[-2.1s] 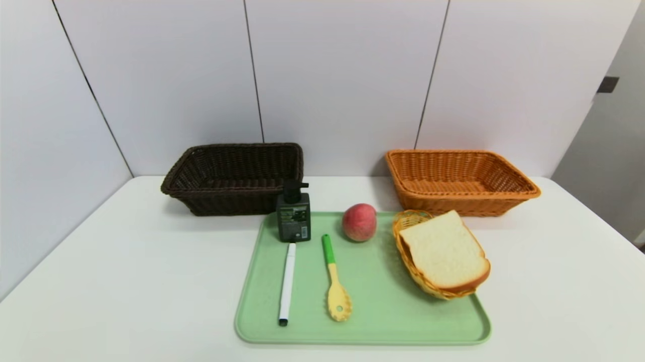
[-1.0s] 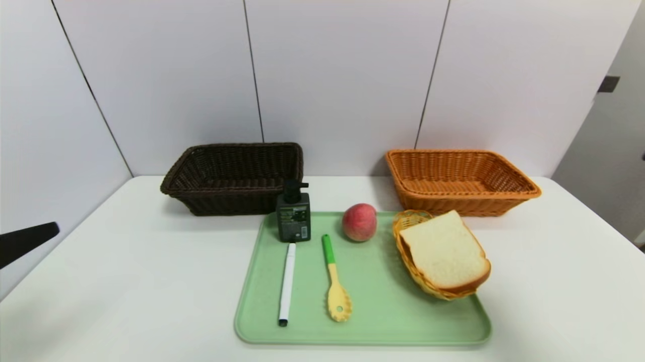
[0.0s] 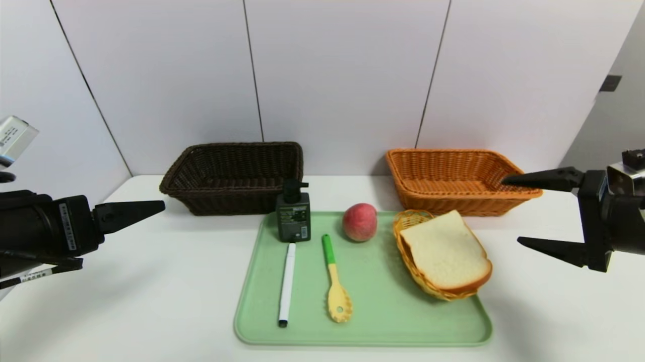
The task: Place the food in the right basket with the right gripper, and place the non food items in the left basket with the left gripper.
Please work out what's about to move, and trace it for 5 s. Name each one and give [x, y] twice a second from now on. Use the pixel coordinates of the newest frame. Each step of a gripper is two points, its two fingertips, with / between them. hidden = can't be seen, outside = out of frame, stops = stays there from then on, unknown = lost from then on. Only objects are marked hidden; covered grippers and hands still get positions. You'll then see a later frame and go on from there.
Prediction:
slice of white bread: [445, 251] [445, 251] [445, 251] [445, 251] [445, 251] [442, 252] [441, 253] [437, 253] [419, 248] stops
small yellow wicker basket: [436, 255] [436, 255] [436, 255] [436, 255] [436, 255] [434, 256] [431, 253] [425, 250] [411, 247] stops
left gripper: [165, 207]/[163, 202] [180, 208]/[178, 203] [195, 209]/[193, 204] [201, 209]/[199, 205] [202, 209]/[200, 205] [200, 209]/[198, 205] [198, 208]/[196, 204] [198, 208]/[196, 204] [200, 209]/[198, 205] stops
right gripper: [501, 181]/[518, 239] [490, 191]/[505, 244] [479, 200]/[491, 249] [468, 204]/[482, 251] [465, 198]/[479, 247] [461, 197]/[474, 247] [455, 207]/[471, 255] [450, 217]/[468, 263] [449, 219]/[464, 264] [440, 217]/[458, 263] [423, 214]/[443, 257]

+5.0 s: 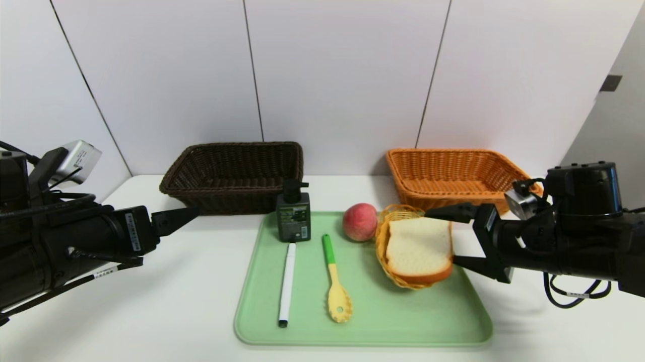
slice of white bread: [419, 248] [419, 247] [418, 245] [423, 237] [431, 224] [439, 212] [445, 189] [450, 163] [455, 128] [460, 114] [455, 106]
small yellow wicker basket: [411, 247] [411, 247] [410, 246] [414, 244] [421, 241] [428, 239] [431, 220] [433, 197] [438, 167] [443, 153] [442, 139]
right gripper: [423, 214]/[443, 257] [428, 223]/[442, 252] [433, 232]/[440, 247] [441, 228]/[445, 237] [451, 215]/[454, 225] [461, 203]/[464, 214] [467, 181]/[470, 191] [473, 157]/[476, 167] [480, 124]/[482, 135] [485, 112]/[486, 123] [475, 105]/[476, 117]

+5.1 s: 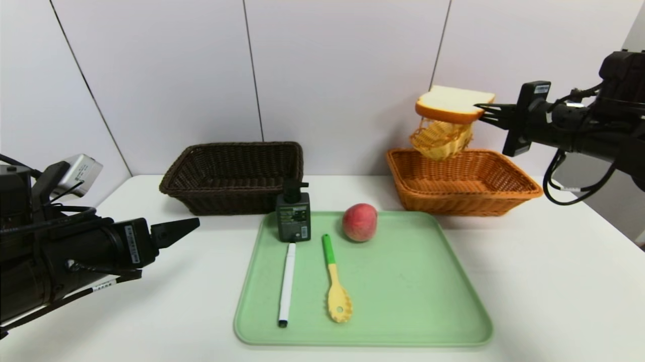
slice of white bread: [455, 105] [448, 123] [450, 125] [433, 145] [416, 166] [416, 166] [416, 166] [416, 166] [416, 166] [416, 166] hidden
small yellow wicker basket: [441, 137] [437, 150] [438, 155] [442, 165] [446, 175] stops
right gripper: [474, 105]/[475, 117] [464, 124]/[465, 134] [466, 128]/[467, 137] [473, 114]/[468, 141] [480, 100]/[470, 145] [475, 135]/[489, 177] [471, 170]/[507, 210] [437, 189]/[482, 221] [383, 198]/[428, 217] [340, 207]/[384, 216] [336, 215]/[383, 223]

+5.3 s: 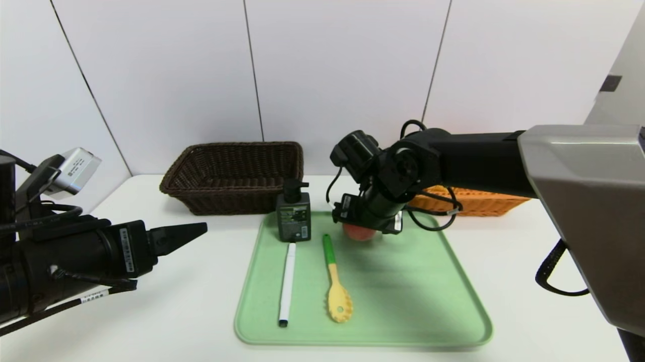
red peach: [360, 222] [360, 222] [360, 222] [366, 193] [456, 115] [520, 123] [518, 144] [501, 164] [494, 178] [493, 185] [495, 187]
left gripper: [208, 229]/[206, 224] [208, 231]/[206, 226] [208, 231]/[206, 226] [208, 231]/[206, 226] [208, 230]/[206, 225] [209, 229]/[207, 224] [207, 230]/[205, 225] [204, 230]/[202, 225] [203, 231]/[201, 226] [212, 234]/[210, 229] [244, 241]/[242, 235]
right gripper: [335, 219]/[382, 227] [334, 218]/[381, 226] [339, 217]/[378, 225] [345, 185]/[386, 197] [432, 101]/[473, 127] [497, 110]/[532, 138] [500, 129]/[532, 156] [488, 146]/[518, 172] [486, 144]/[519, 173] [498, 140]/[537, 174] [529, 149]/[580, 188]

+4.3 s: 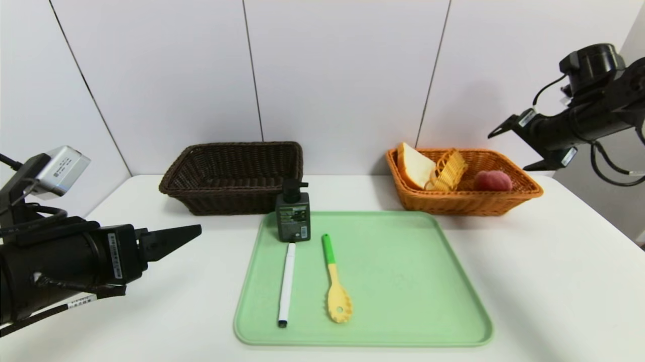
left gripper: [202, 231]/[200, 226] [233, 239]/[231, 233] [264, 240]/[261, 235] [308, 279]/[246, 268] [322, 292]/[252, 284] [323, 294]/[257, 287] [324, 295]/[259, 289] [324, 296]/[261, 290] [324, 296]/[261, 290] [322, 297]/[261, 291] [311, 295]/[271, 292]
right gripper: [488, 137]/[523, 169] [519, 146]/[566, 183] [545, 180]/[607, 218] [564, 236]/[634, 262] [568, 247]/[639, 270] [569, 248]/[640, 272] [571, 251]/[641, 275] [573, 255]/[643, 278] stops

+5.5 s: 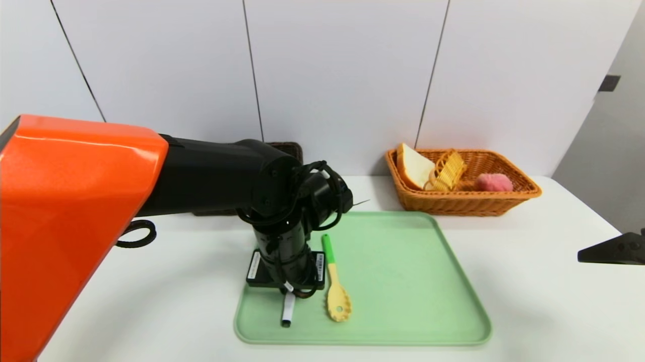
white marker pen: [291, 286] [271, 230] [250, 174] [231, 124] [227, 143] [223, 162] [218, 168] [215, 176] [217, 187] [217, 187] hidden
left gripper: [297, 293]/[284, 292] [278, 235]/[265, 236] [258, 177]/[245, 181] [240, 124]/[227, 130] [235, 143]/[223, 148] [230, 163]/[219, 167] [226, 168]/[213, 173] [227, 161]/[206, 171] [248, 139]/[206, 157] [284, 146]/[237, 160] [301, 193]/[287, 182]
right gripper: [577, 256]/[644, 280] [576, 259]/[644, 282] [575, 261]/[644, 284] [574, 263]/[644, 285] [569, 259]/[639, 282] [564, 256]/[633, 278] [563, 256]/[632, 278] [555, 246]/[620, 266] [526, 215]/[579, 229] [487, 191]/[524, 200] [486, 200]/[524, 209]

